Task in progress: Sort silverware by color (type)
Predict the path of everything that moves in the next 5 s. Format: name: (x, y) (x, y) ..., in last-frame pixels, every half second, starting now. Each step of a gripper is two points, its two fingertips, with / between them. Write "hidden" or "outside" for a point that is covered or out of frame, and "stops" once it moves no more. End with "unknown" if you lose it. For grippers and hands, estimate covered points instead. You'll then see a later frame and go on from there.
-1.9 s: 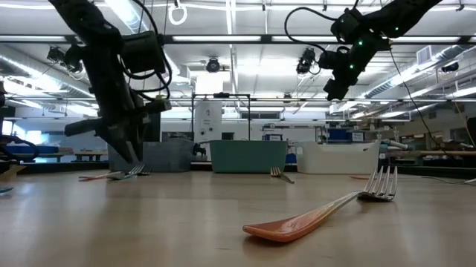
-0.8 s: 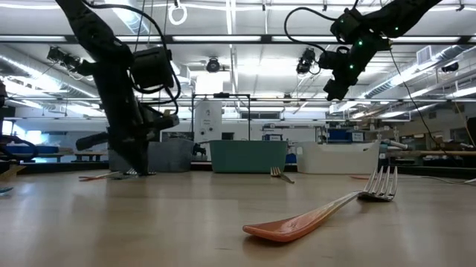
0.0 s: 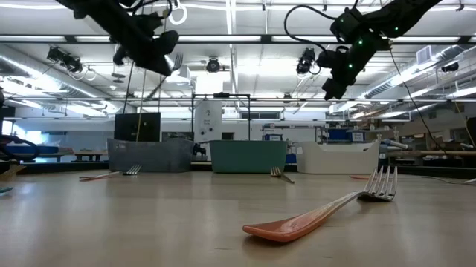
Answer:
gray-handled fork: (163, 81) (164, 112) (159, 136) hidden hidden hidden hidden hidden hidden hidden hidden
orange-handled fork: (326, 211) (326, 211) (326, 211) (326, 211) (326, 211) (326, 211) (326, 211) (326, 211) (326, 211) (321, 211) (323, 200)
robot's left gripper: (169, 74)/(170, 74) (160, 113)/(160, 113) (155, 133)/(157, 134) (136, 118)/(142, 116) (79, 112)/(86, 109) (87, 103)/(91, 98) (129, 92)/(132, 85) (130, 91)/(133, 85) (133, 91)/(136, 84) stops
robot's right gripper: (326, 98)/(328, 95) (320, 93)/(322, 90) (313, 85)/(315, 81) (313, 85)/(315, 82) (313, 86)/(315, 82) (283, 64)/(284, 66) (341, 69)/(327, 78) (355, 134)/(333, 137) (364, 181)/(341, 179) (364, 199)/(345, 196) (367, 204)/(364, 204)

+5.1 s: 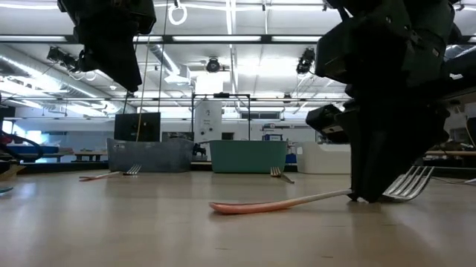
orange-handled fork: (323, 197) (321, 120) (325, 85) (337, 113) (347, 143) hidden hidden hidden hidden hidden hidden
robot's left gripper: (135, 91)/(139, 85) (141, 89)/(145, 83) (167, 91)/(173, 87) (181, 91)/(187, 89) (173, 99)/(180, 97) (159, 111)/(166, 109) (77, 115)/(85, 113) outside outside outside outside
robot's right gripper: (368, 195)/(365, 195) (329, 112)/(328, 112) (335, 74)/(335, 73) (334, 113)/(335, 112) (343, 145)/(343, 144) (342, 138)/(343, 134) (345, 127)/(347, 124) (330, 114)/(333, 113) (326, 111)/(328, 111) (329, 108)/(330, 108) (330, 104)/(330, 105)

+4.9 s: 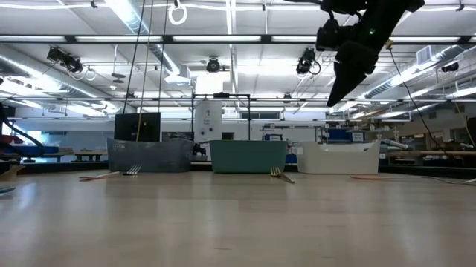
gray-handled fork: hidden hidden (39, 104) (128, 70) (165, 88) hidden hidden hidden hidden hidden hidden
robot's left gripper: outside outside outside (132, 70)/(133, 70) (174, 93)/(174, 93) (157, 136)/(158, 137) (148, 133)/(151, 135) (154, 97)/(156, 97) (152, 60)/(155, 58) (153, 57)/(155, 54) (157, 55)/(160, 53)
robot's right gripper: (330, 105)/(330, 105) (329, 104)/(329, 104) (321, 102)/(322, 101) (302, 86)/(306, 85) (320, 98)/(324, 96) (329, 106)/(332, 103) (323, 107)/(327, 106) (296, 108)/(302, 112) (270, 141)/(277, 146) (275, 165)/(281, 169) (273, 170)/(278, 173)

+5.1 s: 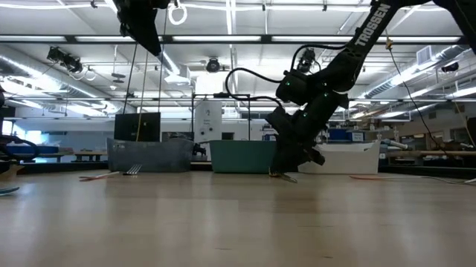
gold fork: (283, 176) (283, 174) (249, 106) (255, 123) hidden hidden hidden hidden hidden hidden hidden
orange-handled fork: (112, 174) (112, 174) (112, 174) (112, 174) (112, 174) (112, 174) (111, 174) (110, 174) (109, 174) (152, 135) (195, 96)
robot's left gripper: (158, 55)/(160, 53) (157, 56)/(159, 54) (167, 51)/(171, 48) (168, 51)/(171, 48) (168, 51)/(171, 48) (147, 69)/(151, 66) (124, 134)/(132, 133) (116, 162)/(125, 160) (112, 180)/(120, 180) (128, 164)/(128, 164) (222, 61)/(222, 60)
robot's right gripper: (272, 170)/(277, 174) (268, 166)/(269, 166) (266, 94)/(266, 94) (267, 112)/(267, 112) (260, 114)/(264, 117) (260, 66)/(265, 70) (276, 34)/(281, 39) (273, 35)/(277, 40) (274, 39)/(279, 44) (273, 39)/(278, 44) (260, 40)/(263, 47)

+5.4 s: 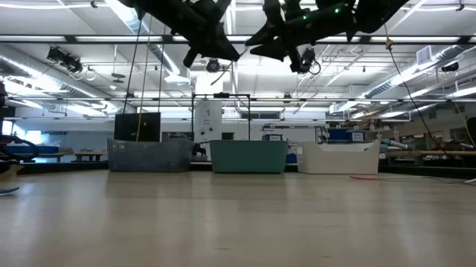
orange-handled fork: (230, 65) (260, 82) (289, 100) (332, 125) hidden hidden hidden hidden hidden hidden hidden
robot's left gripper: (238, 57)/(238, 57) (241, 64)/(242, 63) (225, 64)/(228, 61) (201, 85)/(204, 83) (172, 101)/(174, 100) (111, 108)/(115, 107) (43, 109)/(45, 110) outside outside outside outside
robot's right gripper: (247, 44)/(252, 51) (246, 57)/(247, 58) (277, 71)/(277, 71) (318, 104)/(318, 104) (331, 138)/(332, 135) (333, 114)/(335, 111) (332, 92)/(335, 90) (319, 89)/(323, 88) (313, 83)/(316, 83) stops

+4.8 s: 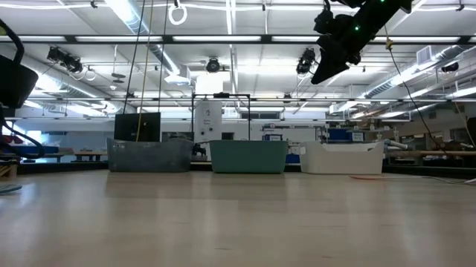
gold fork: (2, 171) hidden hidden hidden hidden (2, 172) (9, 176) (54, 134) (147, 98) (207, 79) (215, 83)
robot's left gripper: outside outside outside outside outside outside outside (77, 134)/(78, 133) (190, 69)/(191, 69) (211, 61)/(212, 60) (217, 69)/(218, 69)
robot's right gripper: (313, 82)/(316, 82) (313, 82)/(316, 82) (313, 82)/(316, 82) (313, 83)/(316, 83) (313, 83)/(316, 83) (313, 83)/(316, 83) (314, 83)/(317, 84) (289, 59)/(292, 64) (245, 42)/(247, 47) (226, 50)/(229, 54) (219, 55)/(222, 59)

